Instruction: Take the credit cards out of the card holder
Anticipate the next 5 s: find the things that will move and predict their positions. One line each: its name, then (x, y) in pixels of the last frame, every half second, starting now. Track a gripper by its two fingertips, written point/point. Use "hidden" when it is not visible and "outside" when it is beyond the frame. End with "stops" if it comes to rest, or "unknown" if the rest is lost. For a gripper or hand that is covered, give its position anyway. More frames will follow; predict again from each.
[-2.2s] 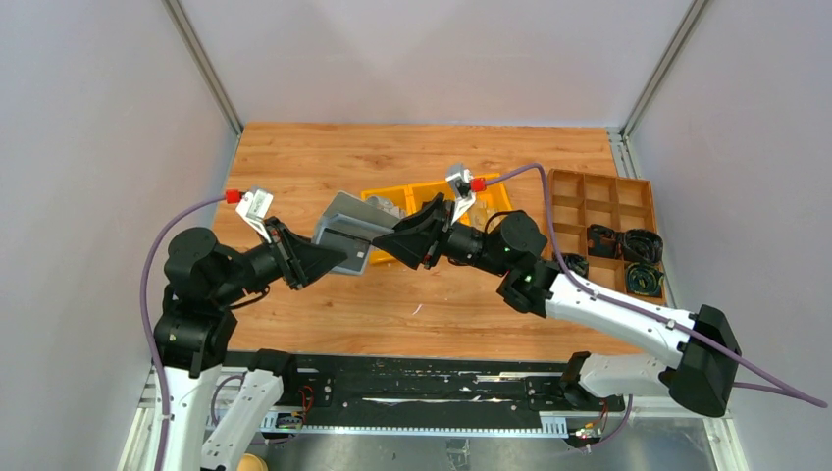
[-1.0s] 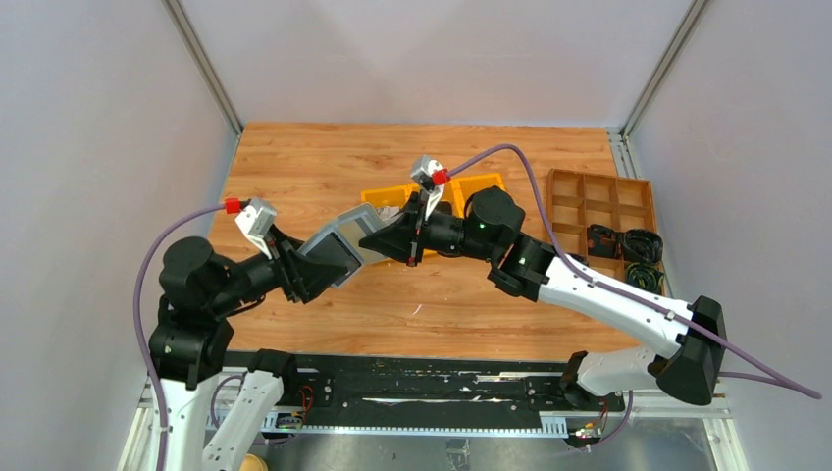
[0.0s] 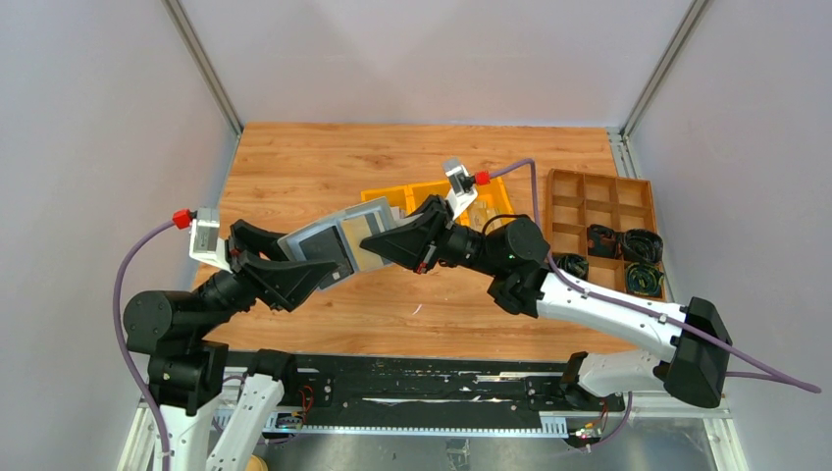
grey card holder: (338, 242) (340, 239) (341, 239) (342, 235) (349, 250) (352, 248) (354, 246) stops
black credit card: (325, 252) (327, 249) (330, 247) (334, 237) (340, 251) (343, 249) (344, 247) (342, 245) (351, 249) (359, 250) (359, 249)
robot's left gripper: (328, 238)/(336, 257) (332, 242)/(340, 259) (333, 245)/(335, 250) (330, 235)/(336, 237) (339, 253)/(344, 256) (344, 249)/(348, 253) (349, 249)/(352, 252) (350, 247)/(355, 252) (357, 254)/(358, 258) stops
robot's right gripper: (361, 239)/(361, 238) (363, 234)/(363, 234) (364, 234)/(364, 234) (390, 220)/(399, 211) (352, 243)/(357, 238) (355, 255)/(357, 251) (358, 254)/(359, 251) (355, 249)/(355, 249) (365, 253)/(365, 253) (373, 255)/(373, 255) (365, 248)/(364, 247)

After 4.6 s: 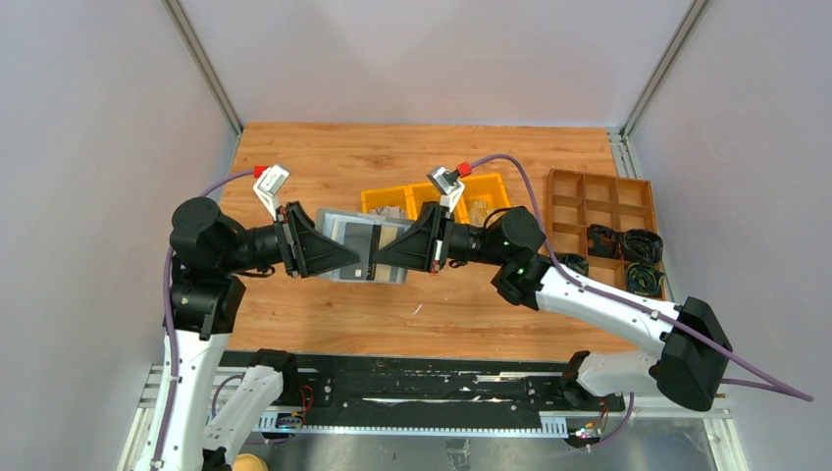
grey card holder: (363, 247) (358, 245) (359, 246) (352, 258) (359, 285) (357, 286) (354, 281) hidden hidden (354, 281) (354, 281)
black credit card: (360, 250) (359, 249) (388, 245) (436, 212) stops
robot's left gripper: (358, 253)/(359, 256) (357, 249)/(358, 252) (356, 251)/(358, 254) (342, 260)/(347, 264) (357, 283)/(360, 289) (348, 278)/(350, 286) (348, 263)/(352, 283) (351, 300)/(351, 317) (344, 243)/(358, 279) (297, 242)/(329, 258) (288, 236)/(324, 244)
robot's right gripper: (373, 255)/(373, 255) (364, 247)/(364, 247) (391, 241)/(391, 241) (446, 207)/(446, 207) (440, 213)/(440, 213) (438, 209)/(443, 209) (442, 194)/(450, 194) (447, 204)/(456, 205) (484, 211)/(513, 210) (567, 238)/(605, 249) (565, 240)/(600, 249)

